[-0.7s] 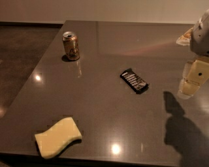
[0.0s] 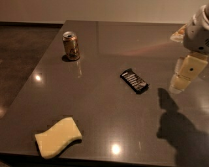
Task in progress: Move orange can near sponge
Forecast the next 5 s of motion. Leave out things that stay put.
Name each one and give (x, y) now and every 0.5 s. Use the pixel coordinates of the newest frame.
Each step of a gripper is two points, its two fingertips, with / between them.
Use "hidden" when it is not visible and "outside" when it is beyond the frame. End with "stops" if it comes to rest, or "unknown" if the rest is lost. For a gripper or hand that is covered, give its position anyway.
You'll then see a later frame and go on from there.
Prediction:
robot gripper: (175, 91)/(172, 38) (153, 80)/(155, 33) (134, 69)/(139, 28) (116, 62)/(124, 24) (102, 57)/(111, 23) (89, 53)/(98, 20) (78, 50)/(88, 20) (69, 50)/(78, 21) (63, 52)/(71, 23) (62, 52)/(69, 24) (64, 53)/(70, 28)

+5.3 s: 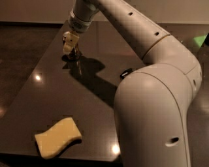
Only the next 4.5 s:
orange can: (71, 46) (71, 46) (72, 44) (80, 46) (88, 52) (91, 62) (90, 76) (88, 87) (85, 96) (84, 99)
robot gripper: (66, 53)/(71, 31) (68, 48)/(70, 36) (70, 46)/(71, 35) (79, 48)/(78, 36) (90, 54)/(87, 41) (95, 66)/(89, 50) (96, 80)/(87, 61) (94, 91)/(82, 71) (91, 99)/(78, 79) (90, 103)/(77, 82)

